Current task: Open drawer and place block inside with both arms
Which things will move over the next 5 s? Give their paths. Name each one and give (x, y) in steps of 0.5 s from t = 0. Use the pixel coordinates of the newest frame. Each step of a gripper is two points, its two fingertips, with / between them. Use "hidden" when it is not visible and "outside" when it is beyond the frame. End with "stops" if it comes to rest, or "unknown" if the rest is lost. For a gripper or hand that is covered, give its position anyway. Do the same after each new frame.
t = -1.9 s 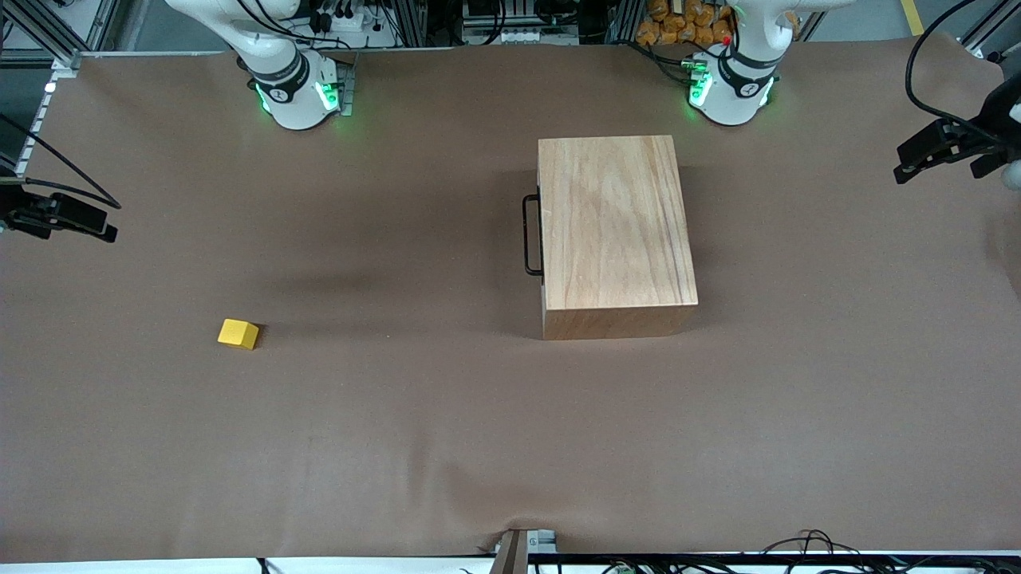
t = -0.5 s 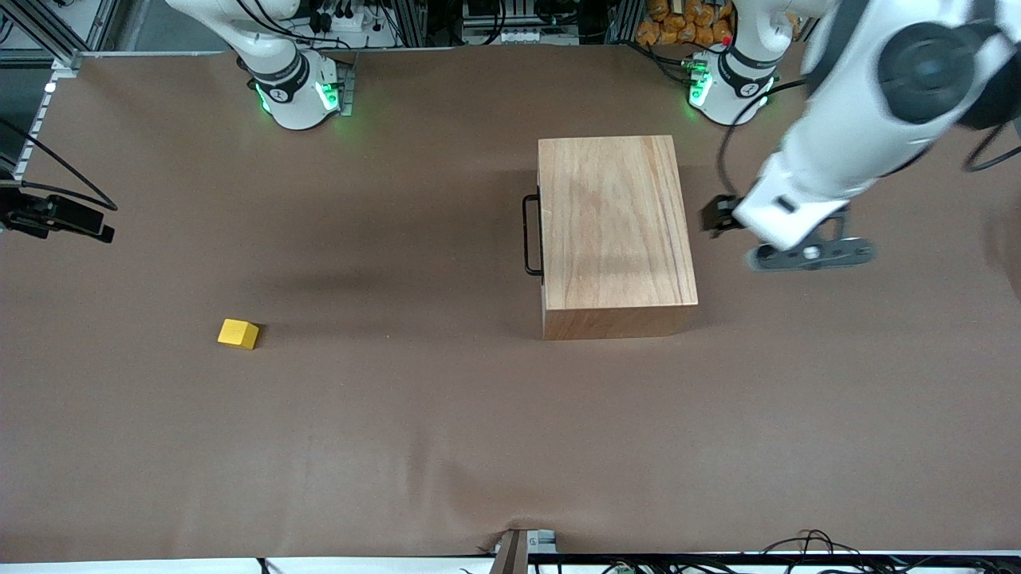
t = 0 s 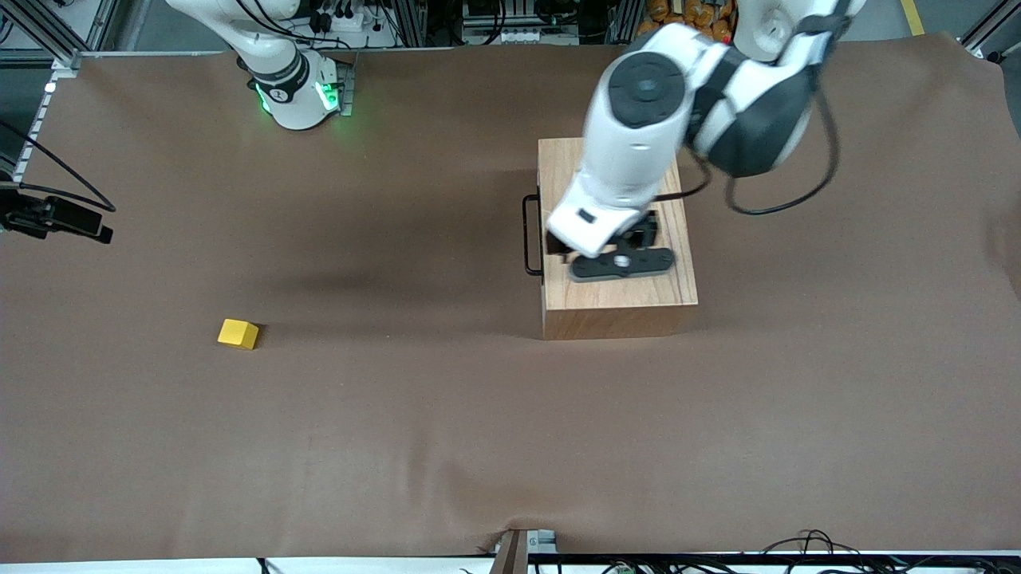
wooden drawer with black handle: (601, 239) (601, 239) (601, 239) (601, 239) (601, 239) (594, 239) (581, 239) (570, 239) (558, 239) (549, 239) (544, 239)
robot's left gripper: (565, 257)/(623, 252) (484, 245)/(533, 235) (479, 247)/(524, 237) (486, 240)/(527, 230) (491, 239)/(531, 229) (478, 240)/(519, 231) (464, 234)/(505, 228) (451, 233)/(493, 228) (441, 231)/(484, 228) (428, 230)/(471, 228) (425, 231)/(468, 229)

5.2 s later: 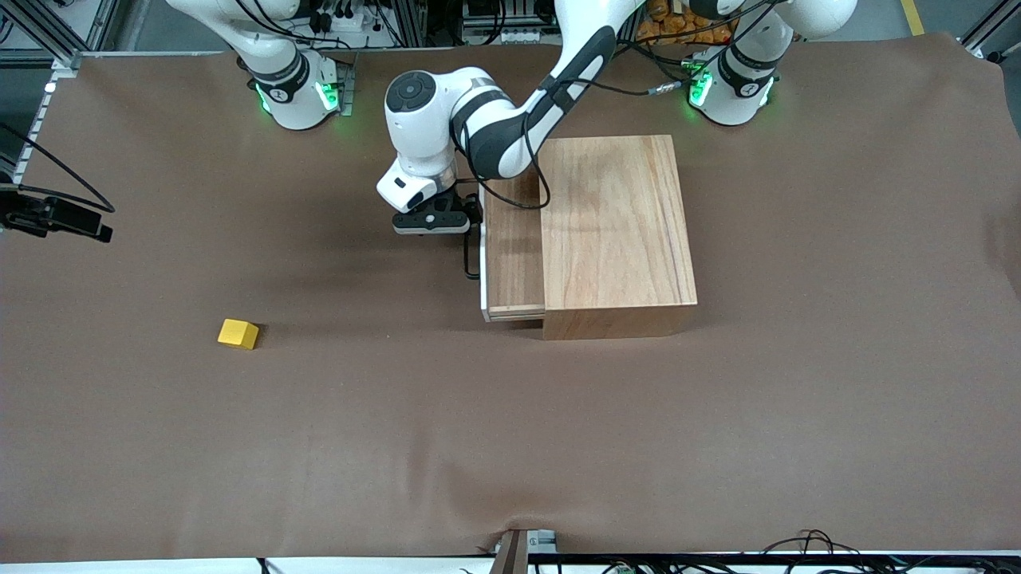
robot's left gripper: (422, 231)/(465, 230) (399, 224)/(445, 225) (437, 209)/(493, 203) (687, 206)/(757, 194) (918, 217)/(990, 199) (922, 210)/(991, 195) (917, 193)/(986, 182) (924, 200)/(994, 192) (919, 192)/(988, 185) stops
robot's right gripper: (49, 231)/(108, 236) (50, 232)/(109, 236) (57, 255)/(115, 260) (121, 301)/(170, 305) (159, 333)/(203, 338) (206, 338)/(245, 343) (236, 336)/(274, 341) (244, 339)/(268, 341) (226, 350)/(251, 349) (198, 335)/(228, 331) (286, 298)/(318, 290)

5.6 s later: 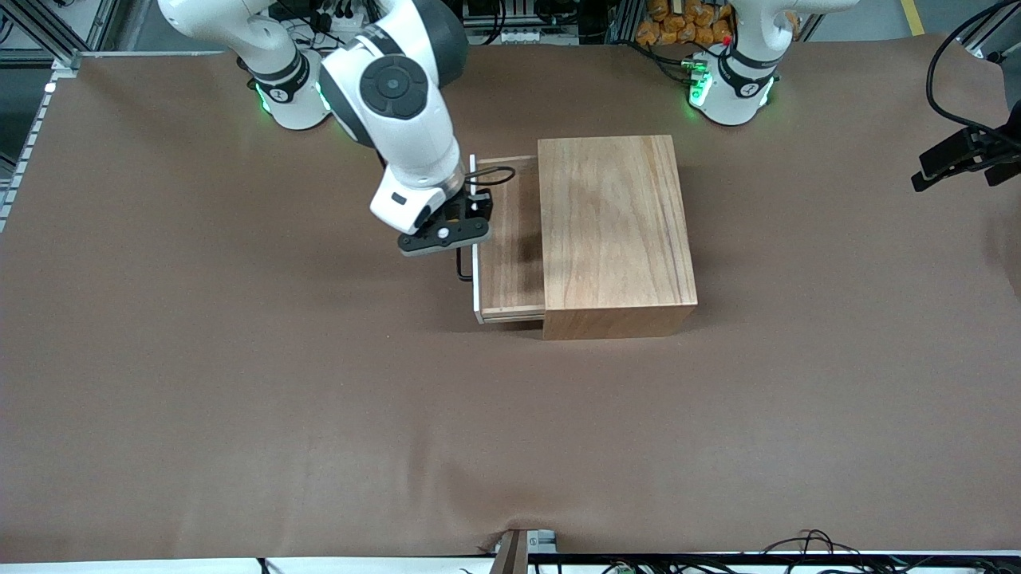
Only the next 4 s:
yellow block: hidden (510, 228) (505, 249) (498, 274) stops
robot's right gripper: (443, 235)/(474, 229) (493, 232)/(522, 229) (488, 237)/(534, 231) (404, 251)/(459, 245) (222, 266)/(282, 251) (105, 241)/(167, 226) (80, 192)/(145, 183) (67, 174)/(135, 167) (77, 173)/(143, 169)

